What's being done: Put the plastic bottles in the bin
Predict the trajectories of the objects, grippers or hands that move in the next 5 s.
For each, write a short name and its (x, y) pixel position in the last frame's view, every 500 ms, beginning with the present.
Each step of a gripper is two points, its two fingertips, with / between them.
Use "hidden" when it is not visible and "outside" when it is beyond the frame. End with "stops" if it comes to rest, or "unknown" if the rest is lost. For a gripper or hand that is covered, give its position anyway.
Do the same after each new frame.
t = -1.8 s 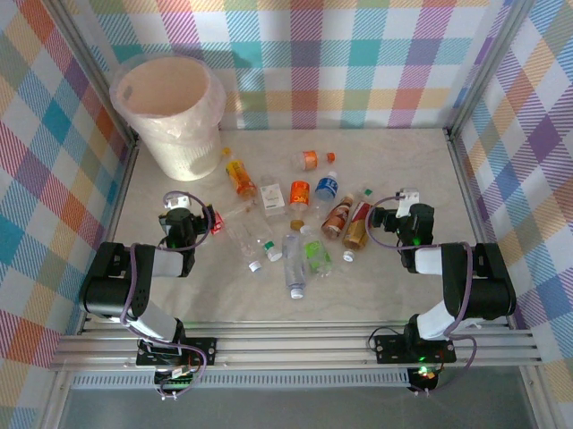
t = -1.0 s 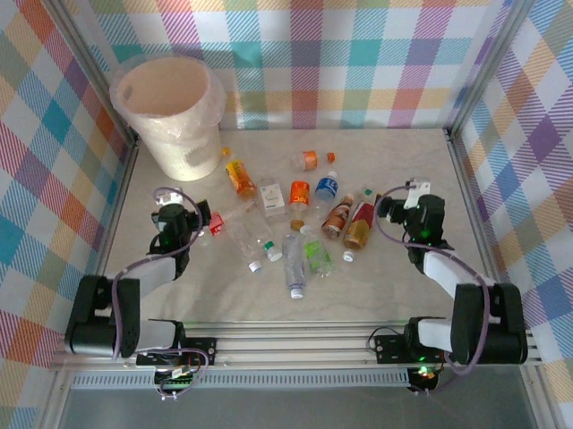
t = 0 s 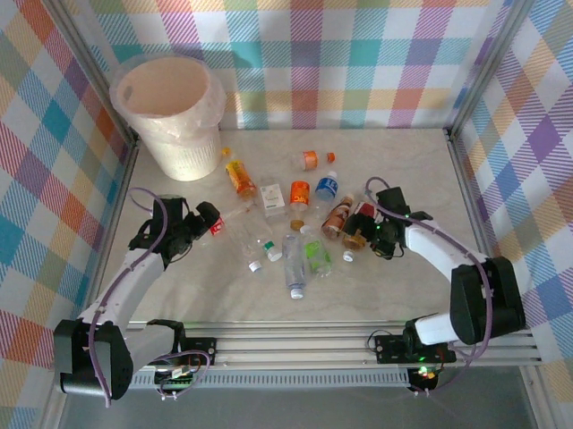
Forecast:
red and gold label bottle: (358, 229) (364, 230) (368, 225) (353, 201) (318, 181) (301, 187) (300, 188) (263, 164) (223, 128) (184, 62) (172, 79)
robot's left gripper: (190, 230)/(214, 211) (210, 227)/(235, 212) (247, 218)/(272, 208) (282, 198)/(301, 193) (302, 178)/(322, 177) (297, 172)/(314, 169) (293, 173)/(309, 170) (266, 167)/(284, 162) (202, 113)/(223, 107) (163, 49)/(183, 38) (151, 66)/(170, 55)
robot's right gripper: (347, 229)/(372, 245) (351, 237)/(374, 246) (354, 237)/(374, 241) (339, 216)/(357, 215) (308, 202)/(322, 194) (295, 206)/(309, 198) (292, 210)/(311, 196) (305, 192)/(332, 182) (311, 186)/(341, 181) stops

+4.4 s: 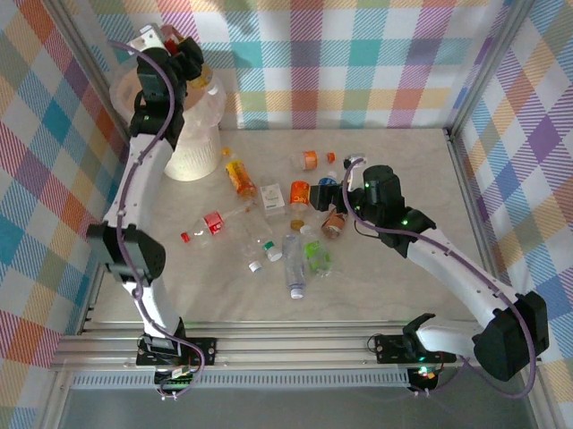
red and gold label bottle: (186, 59) (174, 75) (175, 88) (178, 104) (186, 108) (194, 110) (202, 116) hidden hidden hidden hidden
white bin with plastic liner: (172, 116) (172, 116) (172, 117) (178, 124) (180, 128) stops
robot's left gripper: (164, 50)/(185, 39) (151, 59)/(170, 48) (171, 85)/(191, 81) (168, 102)/(188, 100) (172, 98)/(192, 96) (190, 106)/(208, 100) (190, 107)/(213, 95) (182, 99)/(207, 85) (191, 88)/(212, 77) (189, 130)/(209, 123) (207, 143)/(225, 134)
robot's right gripper: (312, 184)/(341, 180) (314, 188)/(343, 183) (311, 190)/(340, 186) (306, 193)/(334, 187) (303, 191)/(331, 185) (303, 194)/(331, 188) (309, 199)/(338, 195) (331, 196)/(361, 195) (363, 200)/(392, 196) (377, 212)/(401, 199) (379, 219)/(399, 205)

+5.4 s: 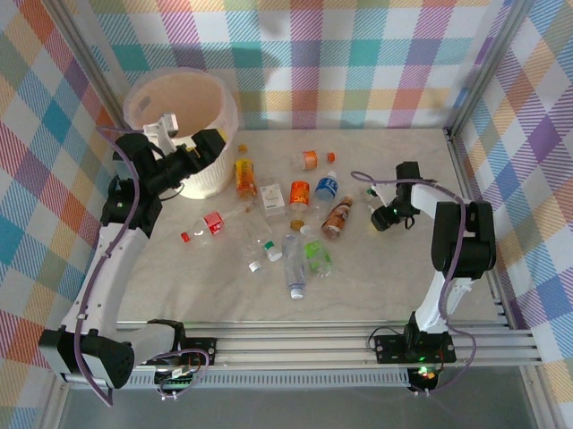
clear bottle with white and green label: (379, 205) (380, 199) (370, 181) (341, 179) (316, 176) (304, 170) (302, 171) (298, 175) (267, 160) (208, 115) (174, 84)
robot's left gripper: (207, 144)/(226, 135) (214, 152)/(235, 145) (229, 161)/(251, 155) (265, 172)/(287, 167) (301, 177)/(325, 175) (302, 183)/(320, 181) (303, 184)/(319, 182) (298, 185)/(314, 183) (270, 161)/(288, 161) (204, 104)/(226, 103) (156, 72)/(178, 67)
robot's right gripper: (378, 221)/(393, 212) (379, 215)/(393, 208) (361, 198)/(377, 194) (331, 198)/(344, 197) (308, 204)/(318, 199) (295, 200)/(305, 194) (292, 206)/(307, 195) (303, 215)/(322, 196) (318, 199)/(344, 179) (326, 181)/(356, 168) (330, 181)/(361, 168)

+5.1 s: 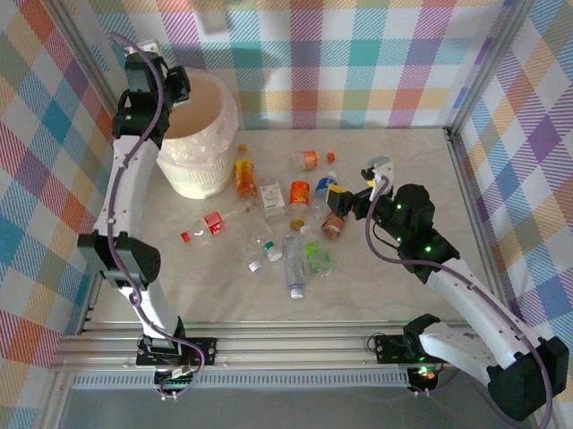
clear bottle with white and green label: (168, 79) (167, 93) (166, 104) hidden hidden hidden hidden hidden hidden hidden hidden
lime green label bottle: (315, 253) (315, 253) (315, 253) (315, 253) (315, 253) (315, 253) (315, 253) (315, 253) (314, 252) (313, 244) (312, 234)
robot's left gripper: (156, 75)/(177, 71) (156, 95)/(176, 94) (150, 108)/(170, 108) (147, 111)/(178, 107) (163, 100)/(194, 88) (227, 114)/(252, 105) (255, 170)/(278, 163) (238, 188)/(263, 178) (236, 190)/(262, 180) (238, 192)/(264, 181) (252, 192)/(278, 183)
robot's right gripper: (331, 182)/(362, 169) (336, 185)/(368, 173) (340, 186)/(373, 175) (346, 192)/(379, 185) (342, 197)/(374, 194) (332, 200)/(361, 201) (318, 229)/(344, 233) (311, 265)/(335, 259) (309, 267)/(330, 259) (311, 264)/(326, 258) (311, 251)/(325, 244)

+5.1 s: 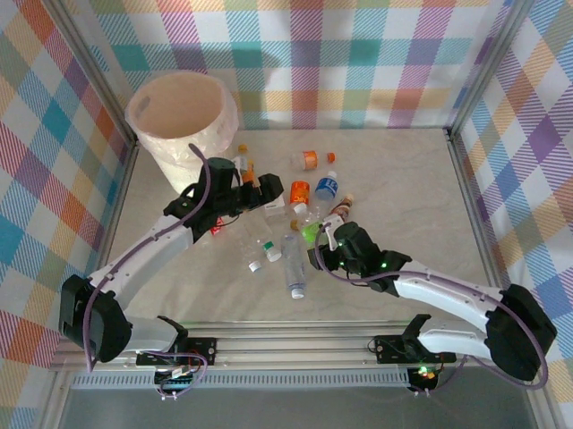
lime green label bottle: (312, 232) (304, 213) (295, 201) (290, 198) (273, 175) (247, 136) (220, 97) (196, 88) (187, 96) (193, 111) (197, 123)
robot's left gripper: (256, 193)/(281, 185) (278, 194)/(302, 192) (285, 195)/(306, 196) (288, 192)/(302, 193) (279, 190)/(293, 189) (243, 157)/(263, 154) (207, 94)/(230, 91) (167, 67)/(186, 57) (176, 93)/(188, 79) (178, 100)/(191, 79) (183, 93)/(201, 68)
robot's right gripper: (310, 247)/(325, 240) (302, 230)/(317, 224) (285, 215)/(299, 208) (279, 213)/(292, 204) (273, 220)/(295, 203) (287, 204)/(317, 191) (297, 198)/(330, 191) (301, 198)/(334, 189) (306, 196)/(339, 188) stops

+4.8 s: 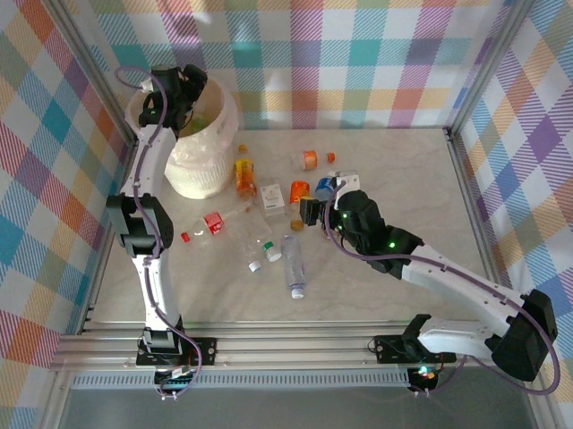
clear bottle with white cap: (245, 245) (245, 245) (245, 245) (245, 245) (245, 245) (243, 247) (239, 249) (235, 252) (231, 234) (225, 171) (207, 95)
pale blue clear bottle: (294, 265) (294, 265) (294, 265) (294, 265) (294, 265) (297, 265) (304, 266) (310, 267) stops
brown coffee bottle: (338, 217) (338, 217) hidden hidden hidden hidden hidden (365, 220) (362, 220) (358, 221) hidden
robot's left gripper: (181, 98)/(198, 72) (187, 80)/(213, 60) (224, 164)/(254, 154) (210, 219)/(240, 204) (217, 241)/(245, 227) (226, 248)/(249, 235) (227, 250)/(246, 239) (228, 248)/(245, 240) (225, 229)/(242, 221) (222, 160)/(239, 155) (200, 82)/(220, 78)
robot's right gripper: (306, 195)/(340, 191) (303, 193)/(337, 191) (307, 192)/(341, 193) (296, 209)/(328, 201) (292, 219)/(322, 208) (290, 223)/(320, 211) (289, 223)/(318, 211) (309, 225)/(341, 225) (323, 243)/(353, 249) (316, 242)/(344, 252) (316, 228)/(346, 237)

